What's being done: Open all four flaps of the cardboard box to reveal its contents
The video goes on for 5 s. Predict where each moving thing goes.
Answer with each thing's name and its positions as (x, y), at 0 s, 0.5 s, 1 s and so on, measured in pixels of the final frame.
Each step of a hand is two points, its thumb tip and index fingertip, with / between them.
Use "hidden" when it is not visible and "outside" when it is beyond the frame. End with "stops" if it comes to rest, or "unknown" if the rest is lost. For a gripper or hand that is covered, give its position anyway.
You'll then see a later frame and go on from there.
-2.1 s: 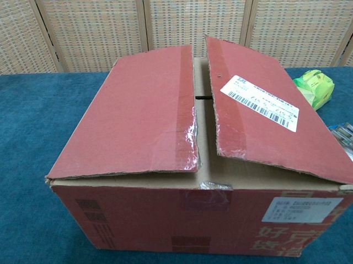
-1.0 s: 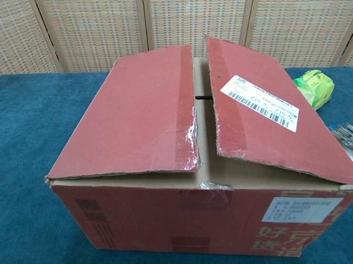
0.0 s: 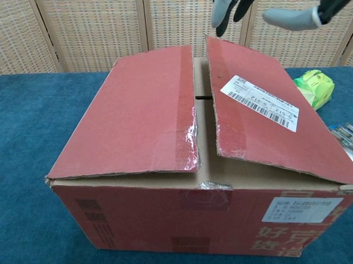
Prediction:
red cardboard box: (200, 151) (200, 151) (200, 151) (200, 151) (200, 151) (203, 150) (212, 148) (214, 148) (211, 154) stops
right robot hand: (265, 16)/(215, 25) (229, 42)/(184, 53) (225, 56)/(182, 66) (231, 65)/(189, 74) (243, 65)/(201, 74) (281, 32)/(237, 43) (338, 5)/(293, 10) outside outside outside outside
left robot hand: outside outside outside outside outside outside outside outside outside (21, 0)/(46, 17) (125, 5)/(172, 37)

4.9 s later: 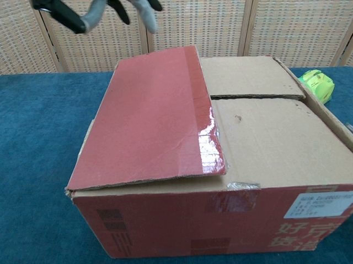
red cardboard box: (211, 154) (211, 154) (211, 154) (211, 154) (210, 153) (207, 150) (203, 148) (197, 148) (200, 155) (202, 157) (202, 157)
left robot hand: (103, 0)/(153, 31) (213, 25)/(251, 64) (227, 60)/(252, 105) (203, 41)/(218, 91) (187, 14)/(202, 60) (172, 0)/(190, 26) outside outside (0, 0)/(1, 37) (0, 16)/(47, 28) (57, 73)/(107, 27)

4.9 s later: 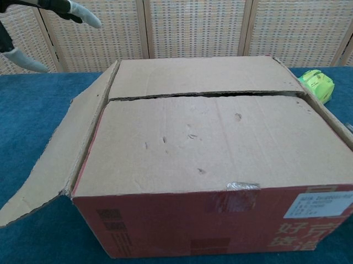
red cardboard box: (202, 157) (202, 157) (202, 157) (202, 156) (202, 151) (202, 145) (202, 144) (202, 147) (202, 157) stops
left robot hand: (46, 70)/(99, 25) (101, 88)/(140, 36) (126, 103)/(161, 50) (135, 95)/(163, 49) (139, 57)/(161, 16) (146, 15)/(167, 2) (151, 1)/(170, 0) (142, 10)/(162, 0) (136, 25)/(154, 0) (143, 23)/(161, 0) (138, 37)/(161, 20)

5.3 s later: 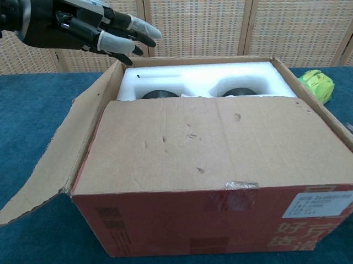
red cardboard box: (202, 157) (202, 157) (202, 157) (202, 157) (202, 157) (202, 158) (202, 157) (202, 154) (202, 147) (201, 141) (200, 138)
left robot hand: (133, 47)/(159, 36) (126, 51)/(157, 53) (120, 62)/(139, 82) (123, 73)/(136, 95) (127, 77)/(137, 94) (130, 84)/(138, 103) (132, 68)/(141, 90) (137, 31)/(151, 65) (145, 6)/(167, 42) (153, 0)/(179, 25) (163, 0)/(194, 5)

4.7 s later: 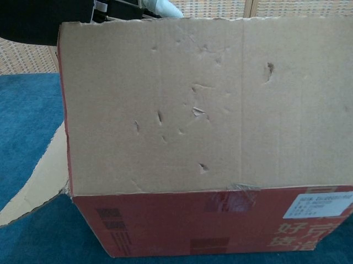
red cardboard box: (201, 140) (199, 137) (197, 137) (201, 157) (202, 164) stops
left robot hand: (157, 0)/(183, 19) (165, 0)/(197, 0) outside (193, 0)/(265, 0) (171, 0)/(237, 11) (113, 0)/(146, 30) (29, 23)/(67, 24) (0, 5)/(7, 7) outside outside outside

